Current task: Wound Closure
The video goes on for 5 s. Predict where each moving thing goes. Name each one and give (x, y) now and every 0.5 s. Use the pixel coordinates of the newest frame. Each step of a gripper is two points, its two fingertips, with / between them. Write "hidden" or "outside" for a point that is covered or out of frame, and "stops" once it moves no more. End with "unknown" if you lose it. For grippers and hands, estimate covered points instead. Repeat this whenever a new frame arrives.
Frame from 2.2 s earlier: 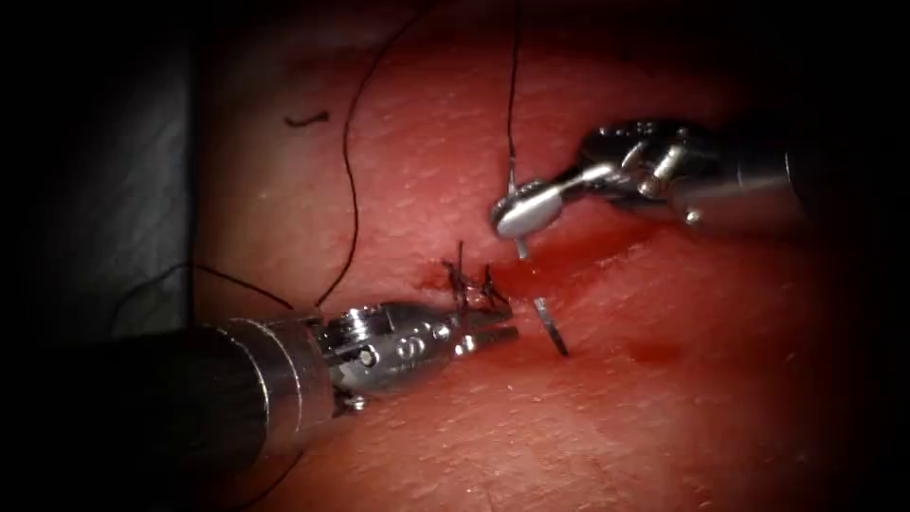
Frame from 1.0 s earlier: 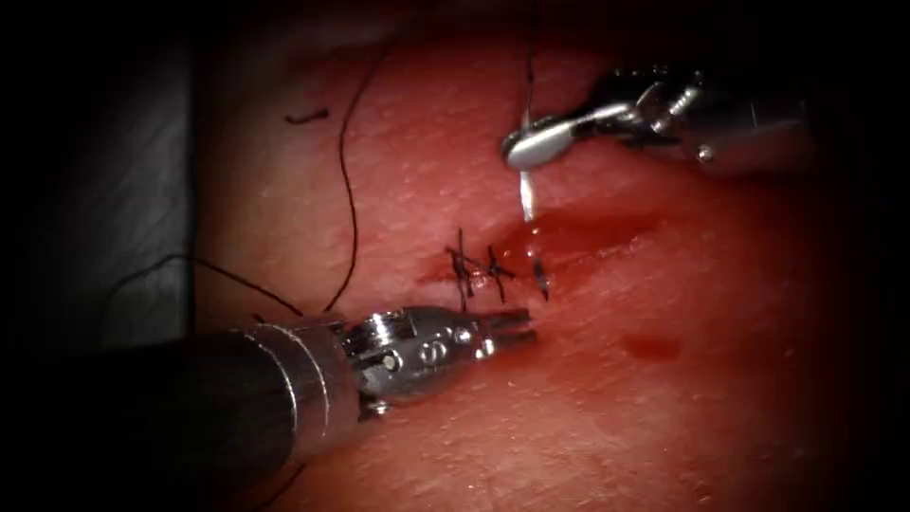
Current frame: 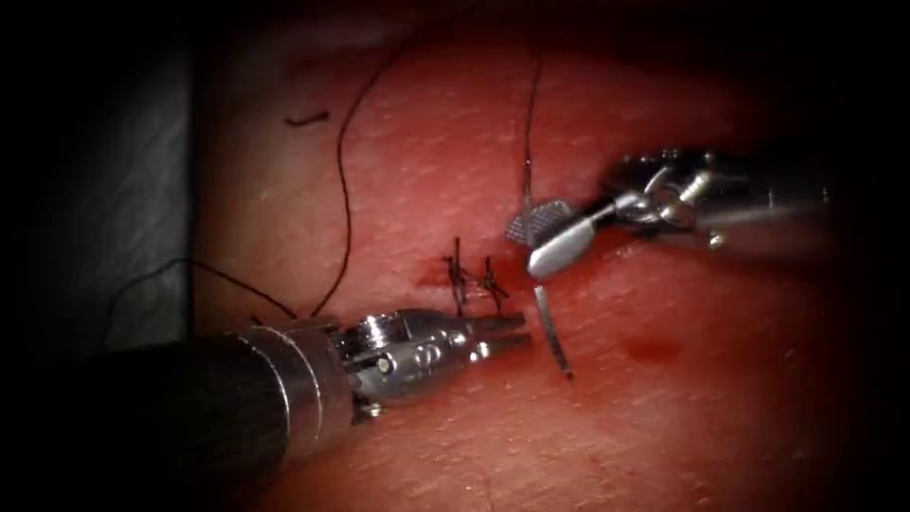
curved suture needle: (537, 273) (530, 257) (533, 260) (532, 260) (539, 295) (554, 345) (574, 310) (548, 191) (547, 186) (555, 214) (563, 242)
black suture thread: (344, 176) (310, 148) (312, 148) (310, 148) (281, 142) (272, 142) (310, 142) (354, 138) (371, 141) (381, 146) (391, 151)
left gripper: (525, 320)/(532, 340) (525, 296)/(528, 347) (568, 304)/(571, 337) (593, 309)/(596, 331) (620, 348)/(624, 375) (647, 388)/(653, 418) (670, 384)/(669, 418) (650, 266)/(651, 297) (644, 259)/(644, 289) (644, 286)/(642, 315) (644, 313)/(640, 341)
right gripper: (508, 232)/(530, 270) (621, 186)/(651, 229) (632, 166)/(656, 219) (653, 142)/(663, 212) (658, 163)/(668, 233) (641, 222)/(653, 277) (615, 242)/(633, 286) (630, 236)/(644, 282) (604, 224)/(619, 269) (565, 212)/(583, 253) (526, 201)/(546, 238)

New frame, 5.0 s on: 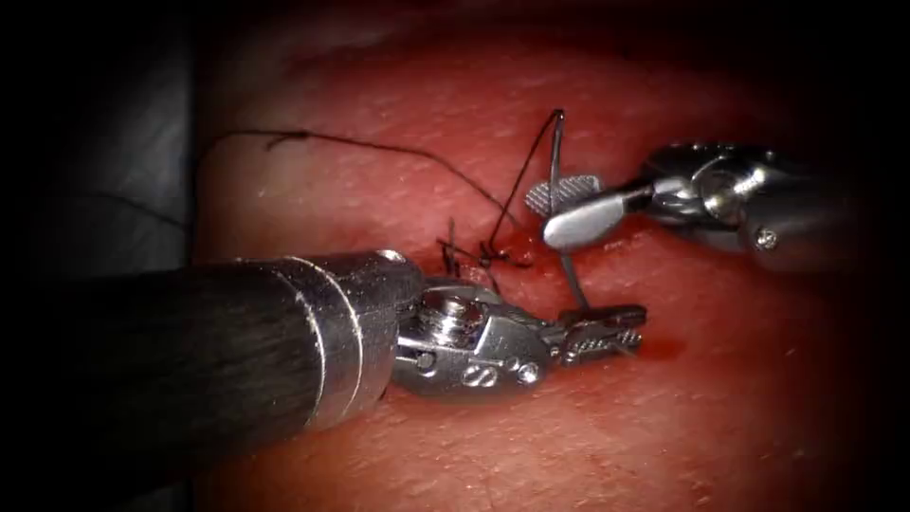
curved suture needle: (563, 242) (585, 237) (607, 231) (615, 225) (611, 224) (604, 229) (602, 235) (588, 237) (565, 215) (539, 193) (522, 185)
black suture thread: (391, 151) (391, 152) (391, 153) (400, 152) (405, 151) (400, 148) (378, 140) (383, 142) (386, 137) stops
left gripper: (644, 313)/(640, 341) (618, 285)/(623, 389) (591, 257)/(606, 437) (572, 274)/(578, 352) (549, 256)/(548, 271) (540, 244)/(537, 255) (525, 259)/(521, 269) (510, 266)/(505, 275) (511, 261)/(506, 270) (509, 257)/(503, 267) (504, 259)/(498, 267)
right gripper: (526, 201)/(546, 238) (545, 191)/(559, 217) (565, 181)/(572, 197) (575, 162)/(581, 180) (573, 158)/(579, 179) (568, 162)/(574, 183) (565, 166)/(571, 188) (553, 164)/(558, 187) (533, 132)/(537, 157) (510, 107)/(512, 130) (496, 101)/(495, 126)

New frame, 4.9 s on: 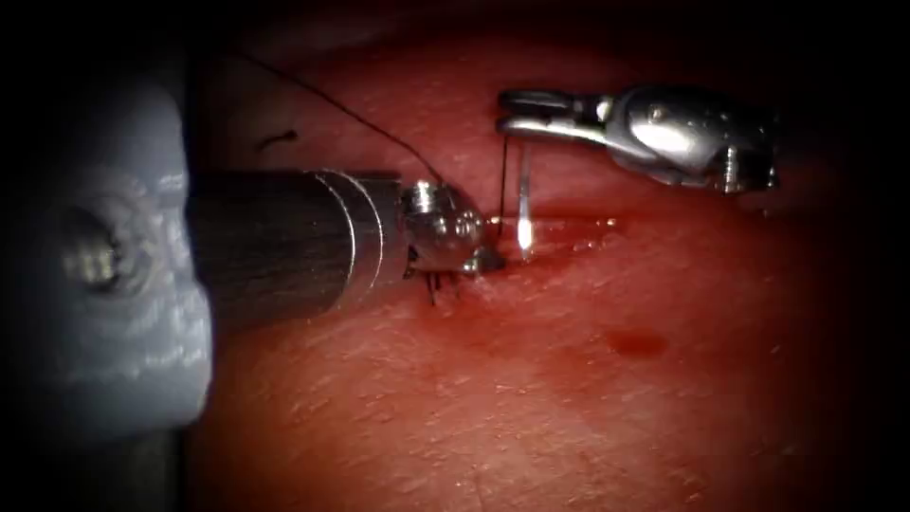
curved suture needle: (525, 185) (513, 188) (506, 203) (511, 209) (521, 210) (526, 211) (521, 214) (519, 217) (523, 223) stops
black suture thread: (381, 134) (381, 134) (381, 128) (366, 123) (350, 117) (327, 114) (303, 114) (299, 113) (299, 110) stops
left gripper: (505, 259)/(499, 267) (502, 259)/(496, 267) (496, 259)/(491, 267) (475, 249)/(470, 276) (493, 270)/(491, 299) (528, 307)/(527, 329) (545, 344)/(543, 358) (530, 356)/(527, 370) (536, 358)/(533, 371) (542, 360)/(539, 372) (545, 353)/(543, 366)
right gripper: (499, 100)/(498, 125) (486, 105)/(483, 131) (481, 124)/(476, 149) (486, 132)/(483, 159) (497, 134)/(494, 160) (500, 132)/(498, 158) (493, 130)/(491, 156) (490, 135)/(488, 161) (492, 145)/(491, 171) (494, 154)/(494, 181) (492, 153)/(492, 178)

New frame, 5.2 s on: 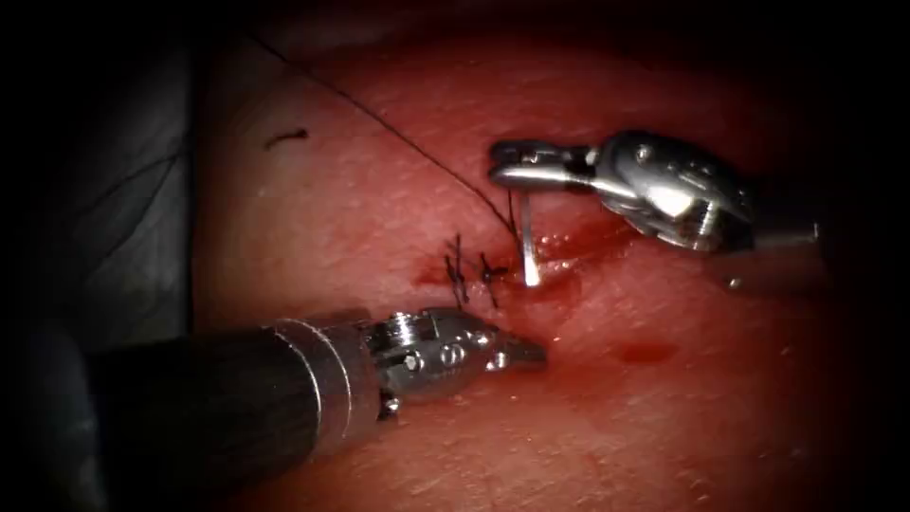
curved suture needle: (526, 225) (524, 219) (521, 210) (523, 204) (528, 210) (529, 217) (523, 226) (516, 233) (518, 237) (524, 259) (530, 292)
black suture thread: (299, 102) (300, 102) (307, 98) (314, 92) (318, 90) (316, 93) (307, 104) (294, 110) (291, 113) (291, 116) (291, 121)
left gripper: (546, 350)/(545, 363) (545, 348)/(543, 362) (532, 354)/(531, 368) (529, 357)/(528, 370) (531, 359)/(529, 372) (532, 362)/(531, 374) (533, 366)/(532, 379) (533, 369)/(531, 381) (533, 370)/(531, 382) (524, 362)/(524, 380) (512, 348)/(513, 375)
right gripper: (491, 151)/(491, 175) (487, 148)/(487, 169) (483, 157)/(483, 175) (489, 160)/(489, 175) (494, 169)/(496, 183) (494, 181)/(497, 193) (485, 195)/(487, 205) (479, 210)/(481, 220) (481, 217)/(484, 227) (483, 234)/(492, 238) (482, 260)/(502, 253)

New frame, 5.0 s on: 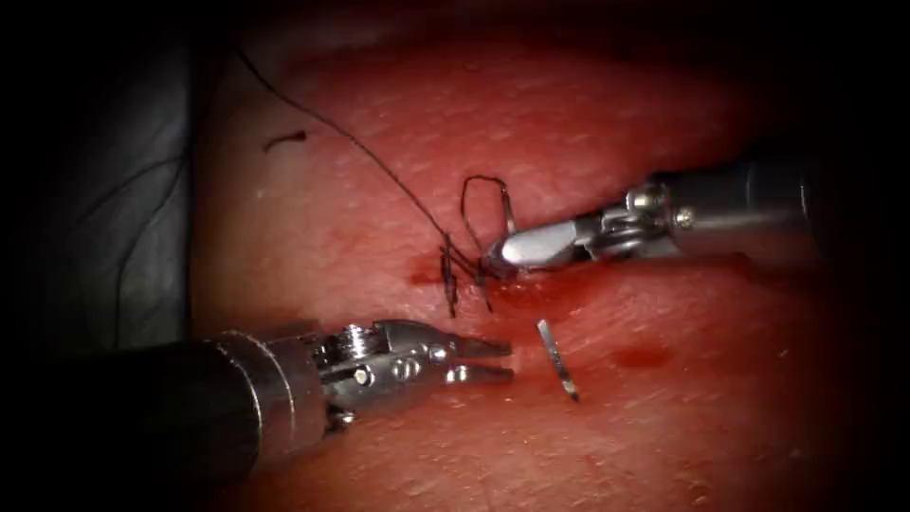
curved suture needle: (530, 292) (533, 252) (523, 260) (566, 343) (589, 415) (542, 370) (485, 373) (428, 324) (309, 289) (267, 267) (257, 262)
black suture thread: (291, 121) (291, 125) (291, 121) (285, 125) (284, 128) (284, 128) (299, 114) (320, 107) (341, 149) (341, 171) (352, 193)
left gripper: (512, 348)/(513, 375) (549, 313)/(553, 391) (577, 297)/(582, 321) (615, 341)/(620, 368) (640, 442)/(644, 474) (601, 455)/(600, 492) (532, 485)/(529, 510) (421, 421)/(424, 459) (301, 361)/(307, 393) (262, 340)/(272, 370) (251, 332)/(262, 360)
right gripper: (482, 260)/(502, 253) (573, 175)/(596, 175) (569, 191)/(591, 195) (595, 189)/(620, 200) (603, 232)/(604, 246) (597, 246)/(600, 309) (509, 240)/(506, 330) (492, 304)/(492, 319) (408, 321)/(405, 343) (458, 272)/(441, 385) (485, 319)/(474, 396)

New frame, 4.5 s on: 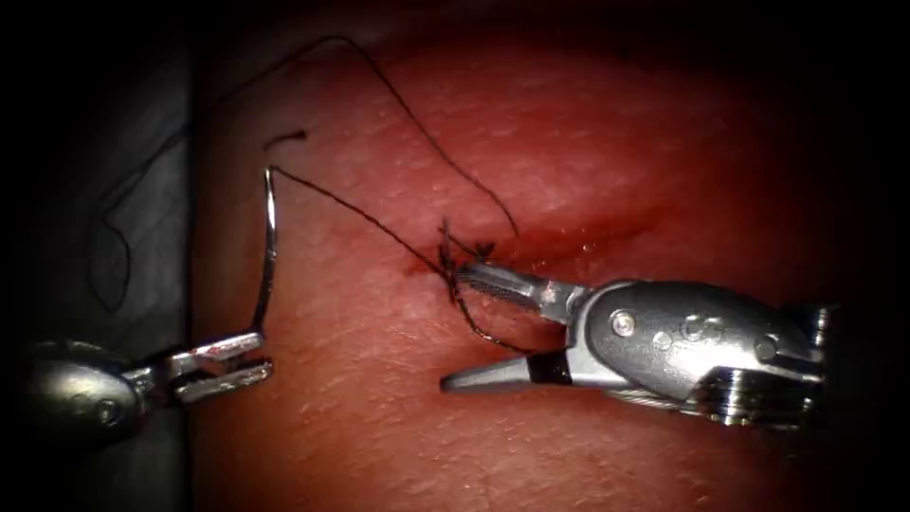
curved suture needle: (267, 267) (257, 262) (247, 256) (242, 251) (246, 246) (208, 228) stops
black suture thread: (341, 171) (352, 193) (363, 214) (378, 226) (398, 220) (398, 185) (416, 210) (434, 236) (456, 259) (496, 270) (519, 270)
left gripper: (262, 340)/(272, 370) (251, 332)/(262, 360) (241, 323)/(252, 351) (231, 318)/(242, 345) (223, 316)/(233, 343) (183, 290)/(192, 320) (186, 290)/(195, 319) (189, 290)/(199, 319) (190, 291)/(202, 319) (188, 293)/(199, 322) (185, 294)/(195, 323)
right gripper: (458, 272)/(441, 385) (485, 319)/(474, 396) (513, 366)/(508, 406) (516, 393)/(513, 440) (485, 391)/(475, 510) (594, 276)/(582, 375) outside outside outside (516, 433)/(511, 483) (587, 276)/(577, 371)

